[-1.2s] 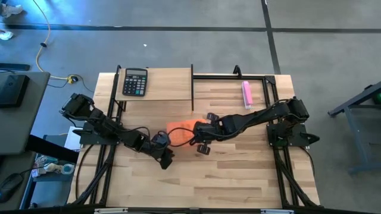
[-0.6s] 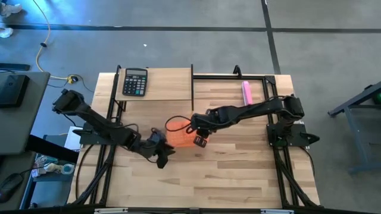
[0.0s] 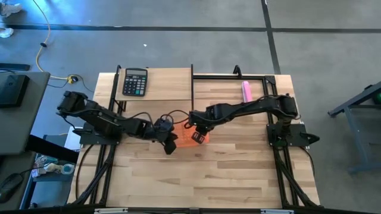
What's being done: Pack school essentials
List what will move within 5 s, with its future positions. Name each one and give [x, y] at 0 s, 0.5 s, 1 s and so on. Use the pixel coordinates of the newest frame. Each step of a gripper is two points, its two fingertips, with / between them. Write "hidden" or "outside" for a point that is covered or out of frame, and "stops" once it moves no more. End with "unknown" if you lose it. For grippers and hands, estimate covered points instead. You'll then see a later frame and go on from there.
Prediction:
orange plastic case: [188, 134] [189, 134] [190, 139] [189, 142] stops
robot's left gripper: [177, 137]/[177, 138] [177, 138]/[177, 138] [178, 143]/[178, 143] [177, 147]/[177, 147] [176, 144]/[176, 144] [175, 139]/[175, 139] [162, 132]/[162, 132] [147, 126]/[147, 126] [147, 129]/[147, 129] stops
robot's right gripper: [199, 131]/[200, 129] [202, 135]/[203, 133] [203, 141]/[205, 140] [203, 144]/[205, 142] [205, 138]/[207, 136] [202, 133]/[204, 132] [197, 122]/[199, 120] [196, 107]/[198, 105] [215, 89]/[216, 87] [232, 87]/[233, 85] [241, 105]/[241, 103]

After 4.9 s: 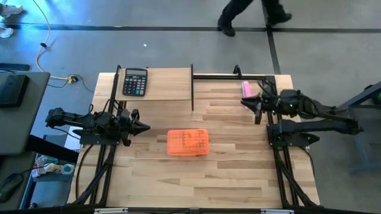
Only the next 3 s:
robot's right gripper: [240, 101]/[241, 99] [241, 115]/[241, 113] [239, 120]/[239, 118] stops

